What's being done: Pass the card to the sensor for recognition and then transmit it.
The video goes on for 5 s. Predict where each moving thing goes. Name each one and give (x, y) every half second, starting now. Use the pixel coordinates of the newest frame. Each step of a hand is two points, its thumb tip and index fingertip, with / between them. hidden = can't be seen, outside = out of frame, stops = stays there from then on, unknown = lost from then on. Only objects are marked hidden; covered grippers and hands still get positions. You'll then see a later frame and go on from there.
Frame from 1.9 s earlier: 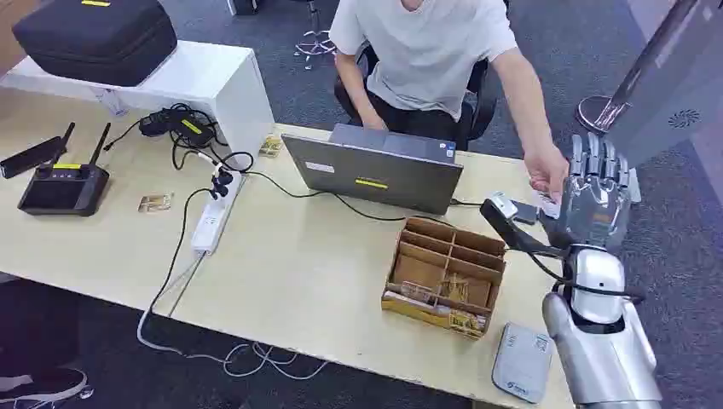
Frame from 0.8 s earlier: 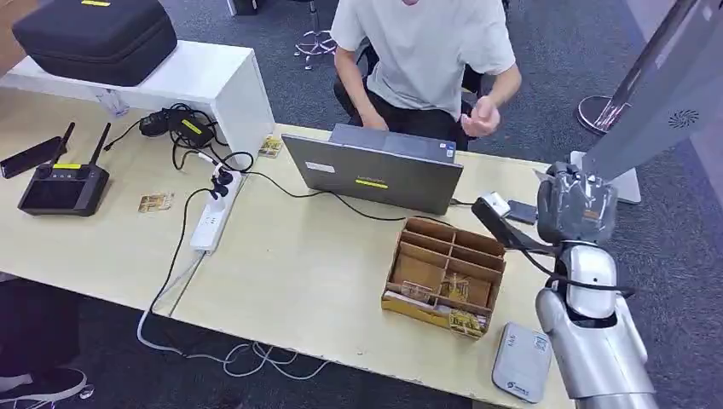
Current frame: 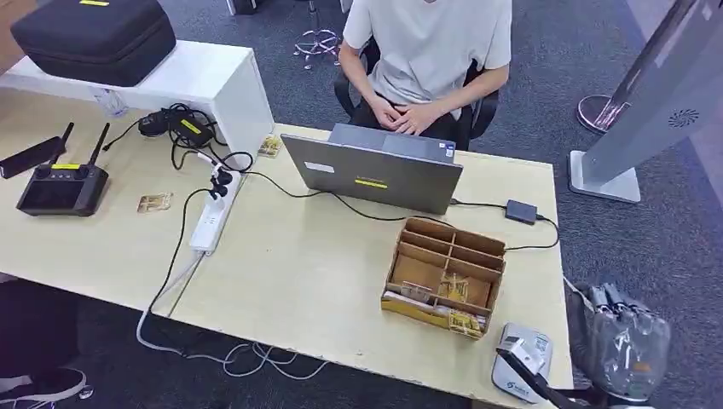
white card: (578, 295) hidden hidden hidden hidden hidden (496, 139) hidden (493, 142) (481, 183) (481, 169)
robot hand: (584, 305)/(591, 291) (542, 319)/(547, 308) (516, 340)/(521, 329) (522, 320)/(527, 309) (528, 299)/(533, 289) (534, 279)/(539, 269) (508, 184)/(511, 170) (497, 134)/(500, 118) (494, 147)/(498, 122) (479, 201)/(494, 133) (513, 254)/(542, 190)
human hand on the right: (398, 108)/(394, 124) (392, 111)/(384, 121) (392, 111)/(384, 121) (392, 111)/(384, 121) (391, 111)/(383, 121) (391, 111)/(383, 121) (472, 117)/(452, 135) (499, 124)/(483, 146) (487, 133)/(491, 147) (477, 159)/(485, 173) (467, 146)/(476, 159)

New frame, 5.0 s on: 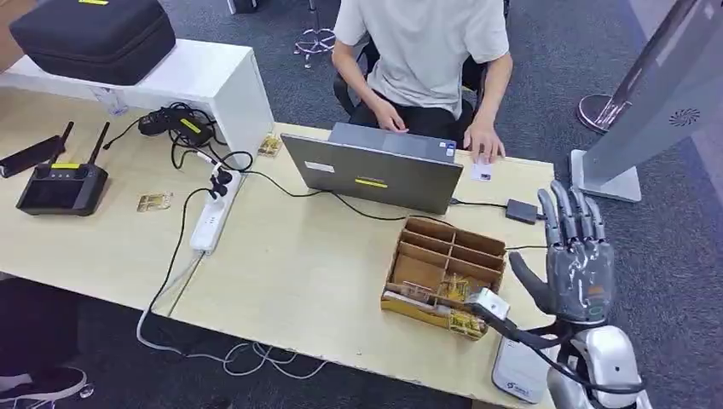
gold patterned card: (465, 323) (465, 323) (465, 323) (465, 323) (465, 323) (465, 323) (465, 323) (465, 323) (466, 322) (467, 315) (468, 277)
robot hand: (513, 254)/(542, 190) (511, 299)/(541, 250) (491, 322)/(514, 269) (472, 345)/(486, 289) (456, 361)/(464, 303) (453, 348)/(464, 290) (451, 334)/(463, 277) (454, 332)/(466, 278) (460, 329)/(469, 293) (467, 319)/(472, 307) (473, 275)/(476, 261)
human hand on the right: (467, 146)/(476, 159) (413, 118)/(407, 129) (408, 114)/(401, 126) (402, 111)/(395, 124) (398, 108)/(390, 122) (398, 108)/(389, 122) (399, 107)/(389, 122) (399, 107)/(389, 122) (399, 108)/(389, 122) (399, 108)/(389, 123) (421, 100)/(412, 115)

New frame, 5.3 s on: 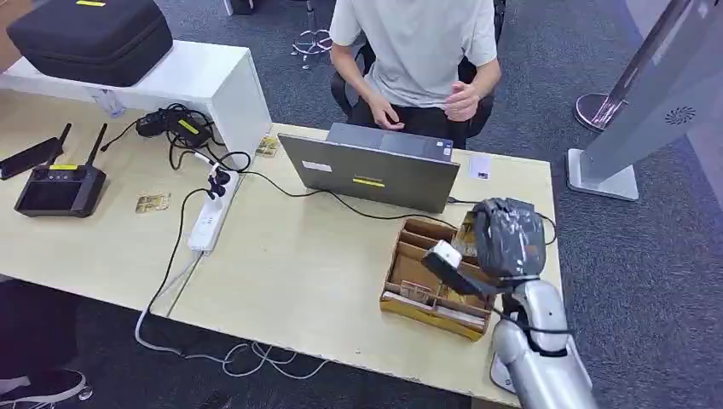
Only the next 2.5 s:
gold patterned card: (470, 234) (483, 134) (489, 108) hidden hidden (511, 176)
robot hand: (478, 224)/(479, 208) (494, 121)/(496, 104) (501, 99)/(503, 81) (502, 98)/(515, 61) (499, 111)/(529, 43) (599, 131)/(648, 66)
human hand on the right: (454, 87)/(446, 102) (482, 112)/(489, 127) (486, 108)/(490, 123) (495, 112)/(501, 124) (508, 121)/(520, 127) (490, 156)/(499, 168)

